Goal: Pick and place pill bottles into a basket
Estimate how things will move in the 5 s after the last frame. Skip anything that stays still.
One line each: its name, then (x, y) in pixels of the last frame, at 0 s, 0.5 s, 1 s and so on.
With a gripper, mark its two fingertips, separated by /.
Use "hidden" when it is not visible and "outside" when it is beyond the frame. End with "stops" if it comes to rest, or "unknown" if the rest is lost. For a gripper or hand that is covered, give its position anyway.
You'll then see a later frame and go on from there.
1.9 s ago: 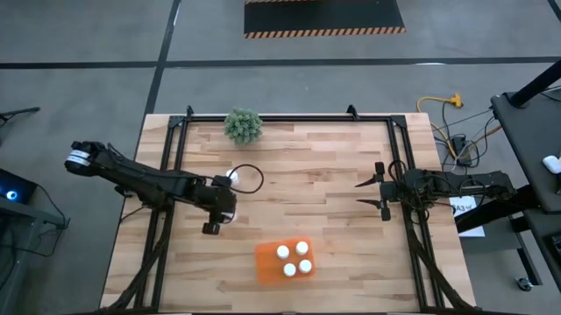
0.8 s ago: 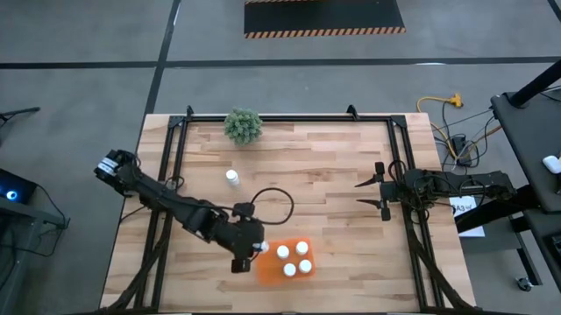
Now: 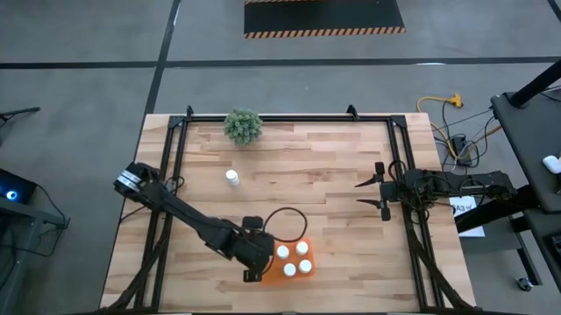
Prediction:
robot's left gripper: (268, 247)/(268, 256) (269, 249)/(269, 258) (271, 246)/(271, 263) (256, 214)/(258, 231) (238, 188)/(244, 203) (227, 176)/(234, 189) (225, 173)/(233, 184) (225, 173)/(233, 184) (226, 171)/(234, 181) (228, 169)/(237, 178) (231, 168)/(240, 177)

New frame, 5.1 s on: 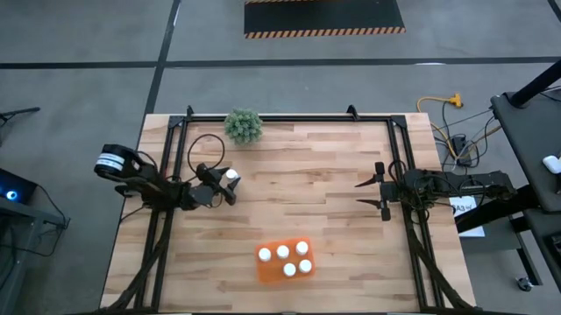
white pill bottle: (232, 178) (236, 180) (240, 183) (248, 191) (257, 213) (266, 231) (271, 253) (274, 270) stops
robot's left gripper: (232, 168)/(241, 177) (234, 169)/(242, 175) (236, 170)/(241, 175) (252, 182)/(255, 189) (263, 205)/(263, 213) (273, 225)/(272, 234) (274, 256)/(272, 266) (282, 265)/(281, 275) stops

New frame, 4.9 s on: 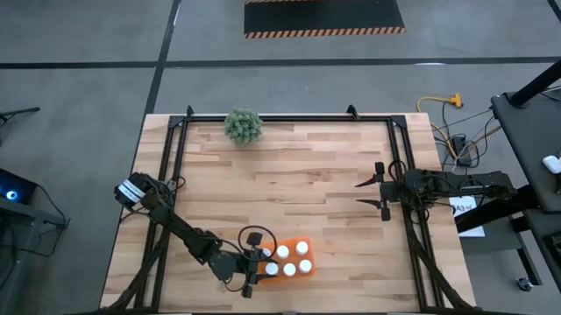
robot's left gripper: (280, 264)/(278, 274) (279, 264)/(278, 274) (279, 263)/(278, 274) (279, 264)/(278, 275) (279, 264)/(278, 275) (279, 265)/(277, 276) (280, 262)/(277, 280) (280, 261)/(277, 280) (280, 261)/(277, 281) (271, 253)/(267, 272) (252, 228)/(248, 247)

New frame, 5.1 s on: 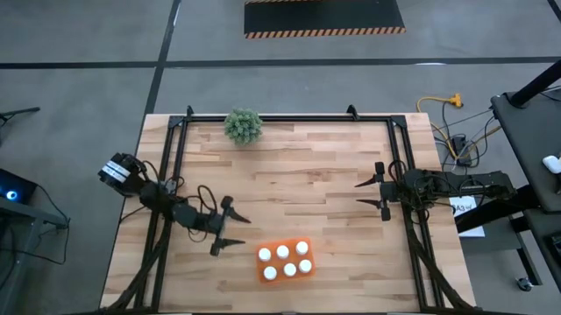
robot's left gripper: (251, 223)/(247, 241) (248, 207)/(245, 224) (249, 198)/(248, 215) (249, 185)/(253, 202) (250, 189)/(253, 204) (251, 188)/(254, 203) (251, 188)/(254, 203) (244, 181)/(248, 196) (239, 178)/(243, 194) (230, 176)/(233, 192) (223, 186)/(221, 203)

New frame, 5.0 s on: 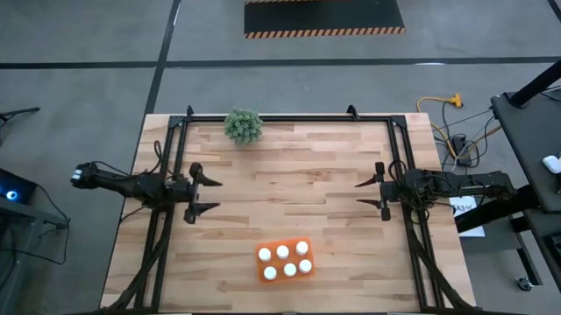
robot's left gripper: (223, 186)/(221, 203) (224, 196)/(220, 213) stops

